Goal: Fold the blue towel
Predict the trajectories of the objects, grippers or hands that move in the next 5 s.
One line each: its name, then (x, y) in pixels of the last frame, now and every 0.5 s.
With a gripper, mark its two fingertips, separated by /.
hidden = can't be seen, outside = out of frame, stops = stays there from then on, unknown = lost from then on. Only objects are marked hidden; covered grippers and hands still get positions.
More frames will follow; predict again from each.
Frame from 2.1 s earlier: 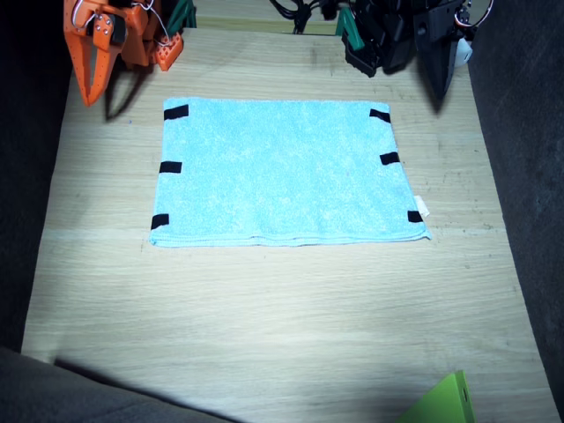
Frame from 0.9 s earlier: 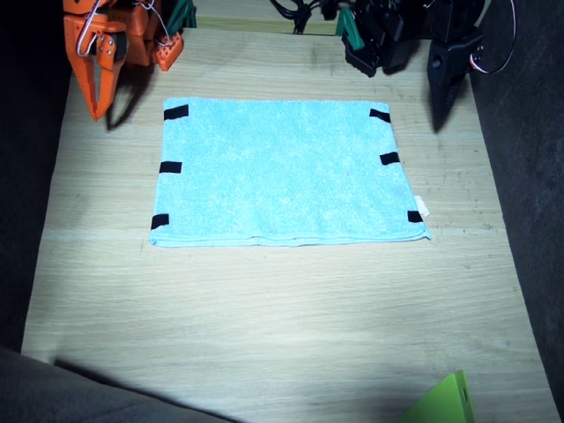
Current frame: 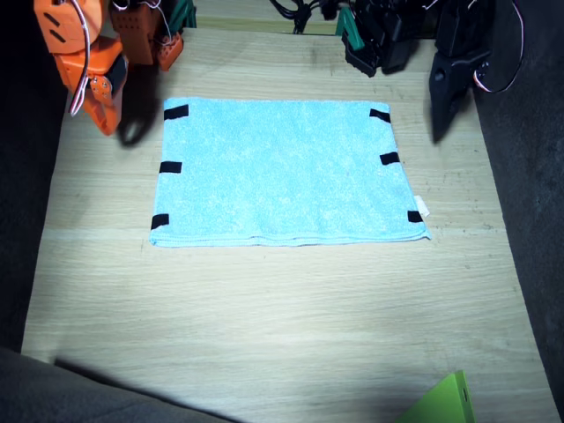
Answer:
left gripper: (106, 134)/(109, 134) (112, 133)/(129, 137) (113, 130)/(133, 134) (138, 139)/(156, 141) (141, 144)/(159, 146) (148, 152)/(167, 154) (145, 149)/(164, 152) (140, 140)/(158, 142) (152, 134)/(170, 136) (160, 150)/(178, 151) (160, 161)/(177, 161)
right gripper: (434, 141)/(438, 138) (427, 127)/(431, 125) (431, 129)/(434, 127) (418, 136)/(423, 133) (407, 143)/(415, 139) (406, 144)/(414, 139) (406, 139)/(413, 135) (406, 132)/(412, 129) stops

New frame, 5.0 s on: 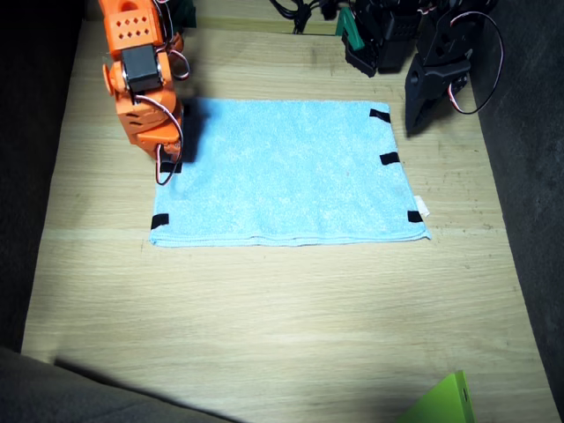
blue towel: (284, 173) (285, 171) (294, 170) (302, 169) (309, 169) (314, 168) (316, 168) (317, 168) (320, 165) (323, 158) (323, 158)
left gripper: (160, 161)/(177, 161) (168, 156)/(175, 156) (192, 146)/(197, 145) (216, 137)/(220, 135) (238, 137)/(242, 134) (259, 145)/(262, 142) (269, 148)/(271, 146) (273, 154)/(276, 150) (281, 150)/(283, 144) (293, 124)/(295, 115) (262, 140)/(270, 131)
right gripper: (407, 135)/(412, 131) (408, 135)/(412, 131) (404, 138)/(409, 134) (399, 141)/(406, 137) (395, 144)/(403, 141) (392, 145)/(400, 143) (392, 144)/(399, 142) (392, 143)/(399, 142) (391, 143)/(400, 141) (392, 145)/(406, 142) (393, 144)/(407, 141)

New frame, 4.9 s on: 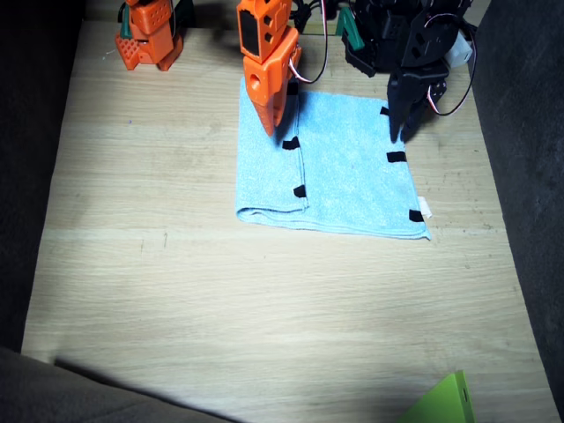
left gripper: (270, 136)/(277, 126) (230, 158)/(241, 150) (211, 167)/(224, 160) (205, 167)/(219, 162) (205, 168)/(219, 164) (202, 172)/(216, 167) (197, 176)/(211, 172) (190, 181)/(205, 178) (188, 181)/(203, 178) (189, 178)/(204, 174) (189, 174)/(204, 170)
right gripper: (393, 143)/(406, 140) (394, 150)/(409, 147) (399, 151)/(417, 146) (406, 148)/(428, 139) (401, 148)/(425, 139) (400, 152)/(424, 141) (401, 160)/(426, 145) (388, 164)/(412, 153) (380, 162)/(399, 155) (376, 157)/(386, 153) (354, 152)/(360, 151)

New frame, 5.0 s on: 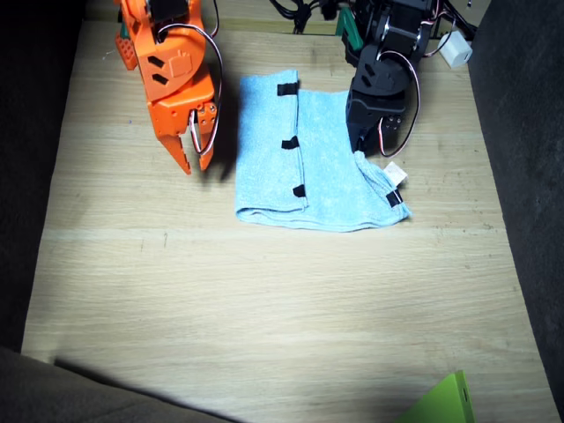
blue towel: (314, 153) (301, 155) (288, 153) (284, 153) (281, 153) stops
left gripper: (189, 174)/(204, 170) (182, 167)/(196, 164) (169, 164)/(183, 162) (170, 166)/(184, 165) (166, 166)/(180, 165) (172, 161)/(185, 160) (172, 159)/(185, 157) (169, 162)/(181, 161) (153, 163)/(163, 162) (154, 158)/(165, 157) (160, 157)/(172, 156)
right gripper: (354, 152)/(360, 151) (333, 152)/(338, 151) (296, 136)/(301, 137) (285, 122)/(290, 124) (274, 128)/(278, 131) (265, 142)/(270, 145) (258, 140)/(273, 165) (272, 154)/(290, 173) (296, 153)/(305, 156) (302, 144)/(311, 144) (309, 125)/(328, 133)

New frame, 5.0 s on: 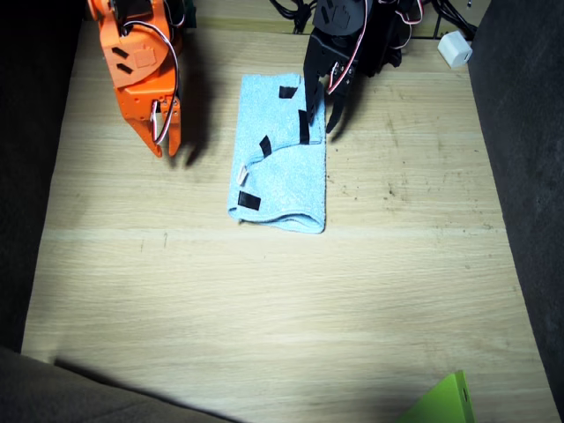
left gripper: (160, 157)/(172, 156) (159, 157)/(171, 156) (152, 157)/(164, 157) (145, 158)/(157, 158) (144, 159)/(156, 160) (145, 162)/(158, 163) (144, 160)/(157, 161) (142, 156)/(154, 157) (142, 154)/(154, 155) (145, 154)/(156, 155) (147, 154)/(159, 154)
right gripper: (309, 125)/(328, 133) (307, 120)/(326, 130) (300, 123)/(322, 135) (293, 126)/(317, 140) (308, 138)/(330, 145) (304, 123)/(324, 132) (296, 107)/(312, 116) (282, 90)/(289, 94) (268, 81)/(275, 90) (254, 77)/(267, 97) (240, 74)/(258, 104)

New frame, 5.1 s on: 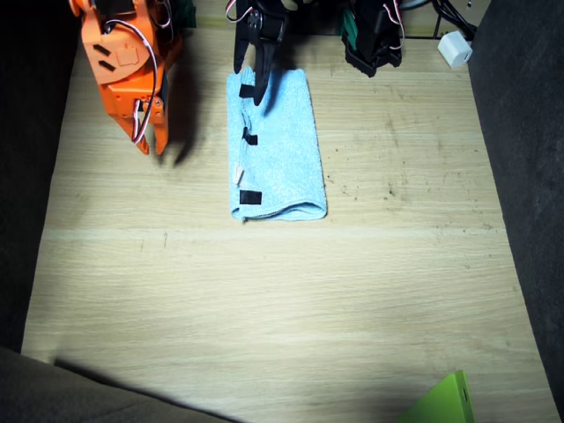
left gripper: (147, 154)/(159, 154) (137, 149)/(148, 150) (133, 148)/(143, 149) (132, 150)/(142, 151) (130, 152)/(141, 153) (127, 154)/(138, 155) (123, 155)/(133, 157) (118, 154)/(128, 156) (114, 154)/(124, 155) (102, 143)/(110, 143) (73, 115)/(78, 114)
right gripper: (237, 73)/(256, 106) (255, 107)/(264, 118) (257, 113)/(261, 116) (247, 100)/(251, 104) (241, 94)/(245, 98) (241, 96)/(245, 100) (238, 98)/(242, 101) (231, 98)/(235, 101) (238, 92)/(243, 94) (301, 90)/(307, 89) (413, 105)/(420, 101)

